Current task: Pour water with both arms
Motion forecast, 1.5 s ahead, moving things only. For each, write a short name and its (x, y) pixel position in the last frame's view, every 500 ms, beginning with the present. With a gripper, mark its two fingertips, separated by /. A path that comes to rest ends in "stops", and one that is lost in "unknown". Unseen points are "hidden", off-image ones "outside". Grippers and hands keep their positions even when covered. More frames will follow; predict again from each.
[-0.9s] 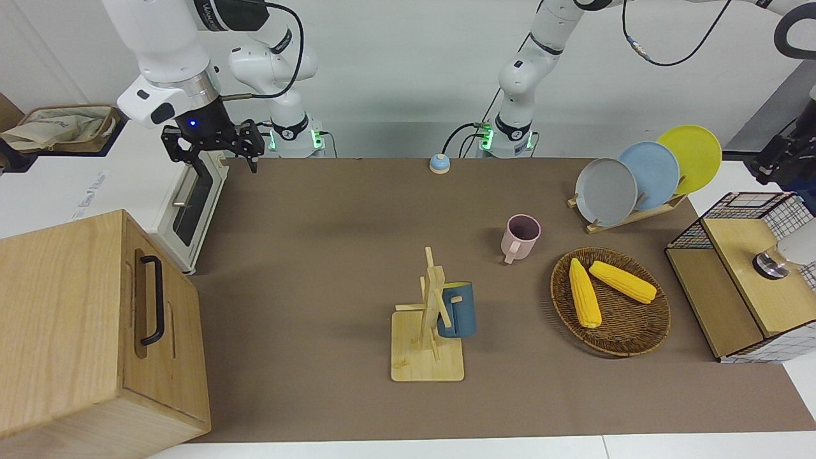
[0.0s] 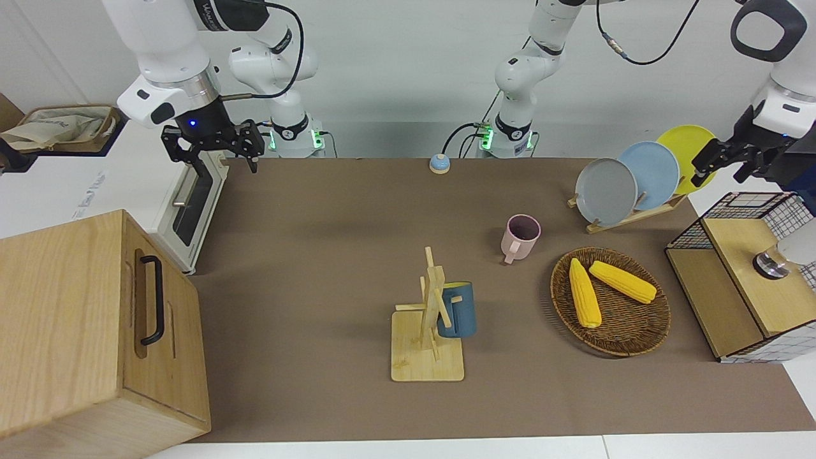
right gripper: (696, 185)/(742, 180) (655, 190)/(703, 189) (622, 192)/(671, 194) (607, 190)/(658, 193)

